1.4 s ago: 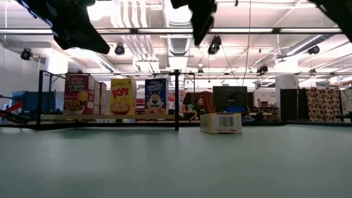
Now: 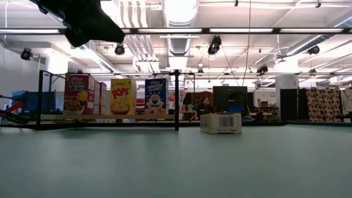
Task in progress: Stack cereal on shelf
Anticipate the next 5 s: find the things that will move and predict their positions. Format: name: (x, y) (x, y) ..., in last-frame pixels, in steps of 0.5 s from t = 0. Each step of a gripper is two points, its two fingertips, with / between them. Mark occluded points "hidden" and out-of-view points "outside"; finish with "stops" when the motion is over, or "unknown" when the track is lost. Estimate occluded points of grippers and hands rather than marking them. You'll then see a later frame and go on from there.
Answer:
blue Frosted Flakes cereal box: hidden hidden hidden hidden (350, 80) (244, 75) (175, 70) (160, 67) (157, 81) (155, 91) (154, 93)
robot's left gripper: (123, 40)/(123, 37) (123, 40)/(123, 37) (123, 39)/(124, 36) (123, 39)/(124, 36) (123, 39)/(124, 36) (119, 42)/(119, 39) (117, 40)/(117, 37) (115, 41)/(115, 38) (111, 45)/(111, 42) (107, 48)/(107, 45) (105, 49)/(105, 47)
robot's right gripper: outside outside outside outside outside (219, 57)/(215, 64) (175, 56)/(178, 61) (163, 61)/(167, 63) (157, 74)/(162, 74) (153, 87)/(157, 86) (150, 86)/(154, 84)

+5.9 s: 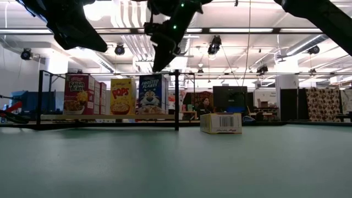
yellow Corn Pops cereal box: (221, 123) (221, 123) (221, 123) (221, 123) (221, 123) (223, 115) (224, 103) (223, 103) (223, 103) (220, 103) (215, 103)
robot's left gripper: (105, 50)/(105, 47) (105, 50)/(105, 47) (105, 50)/(105, 47) (110, 51)/(110, 48) (116, 49)/(117, 46) (124, 49)/(124, 46) (142, 48)/(144, 42) (156, 69)/(164, 62) (170, 78)/(180, 73) (190, 86)/(204, 83) (190, 88)/(203, 84)
robot's right gripper: (155, 76)/(159, 75) (181, 69)/(185, 70) (213, 80)/(215, 81) (222, 106)/(226, 104) (221, 116)/(230, 114) (226, 124)/(234, 122) (234, 131)/(241, 129) (235, 136)/(241, 133) (252, 126)/(254, 120) (245, 123)/(242, 114) (233, 121)/(230, 114)

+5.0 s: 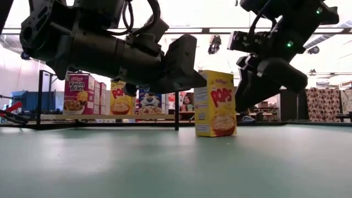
yellow Corn Pops cereal box: (215, 103) (212, 103) (211, 104) (211, 104) (211, 104) (211, 104) (204, 96) (176, 77) (138, 84) (121, 91) (118, 97)
robot's left gripper: (190, 88)/(203, 84) (190, 89)/(203, 87) (186, 88)/(201, 88) (186, 87)/(207, 89) (192, 91)/(212, 92) (197, 92)/(215, 92) (200, 88)/(209, 87) (167, 64)/(174, 59) (129, 60)/(133, 56) (110, 85)/(115, 85) (110, 88)/(115, 87)
robot's right gripper: (233, 121)/(230, 114) (229, 118)/(227, 113) (230, 118)/(227, 113) (230, 118)/(227, 113) (231, 119)/(227, 114) (231, 119)/(227, 114) (240, 103)/(235, 100) (245, 64)/(240, 67) (253, 72)/(249, 76) (263, 81)/(258, 85) (273, 76)/(267, 81)

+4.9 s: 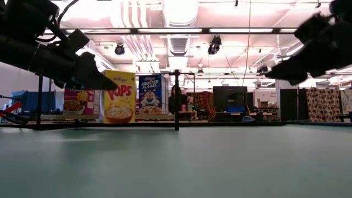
yellow Corn Pops cereal box: (118, 97) (118, 97) (118, 98) (115, 105) stops
robot's left gripper: (110, 88)/(115, 87) (110, 88)/(115, 87) (110, 88)/(115, 88) (107, 96)/(111, 96) (109, 94)/(114, 93) (105, 66)/(114, 67) (102, 59)/(117, 51) (96, 77)/(118, 63) (99, 73)/(127, 63) (98, 83)/(127, 79) (98, 77)/(127, 75)
robot's right gripper: (271, 76)/(265, 81) (274, 64)/(268, 70) stops

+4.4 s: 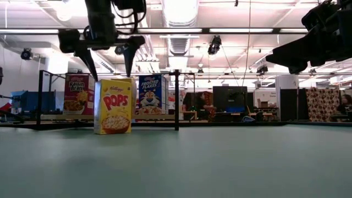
yellow Corn Pops cereal box: (113, 106) (113, 106) (114, 106) (115, 106) (114, 106) (116, 106) (119, 106) (118, 104) (116, 95) (113, 88) (115, 91)
robot's left gripper: (97, 81)/(127, 76) (98, 78)/(128, 75) (93, 83)/(126, 82) (95, 90)/(128, 90) (98, 93)/(124, 92) (96, 89)/(129, 87) (101, 92)/(133, 89) (98, 97)/(129, 96) (100, 92)/(126, 91) (101, 78)/(124, 80) (107, 83)/(128, 83)

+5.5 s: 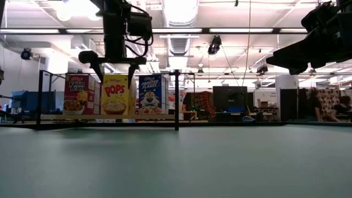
robot's left gripper: (105, 88)/(126, 89) (103, 88)/(129, 89) (103, 79)/(129, 77) (98, 57)/(121, 50) (100, 61)/(115, 45) (99, 68)/(109, 50) (96, 65)/(103, 48) (90, 67)/(93, 48) (92, 63)/(93, 47) stops

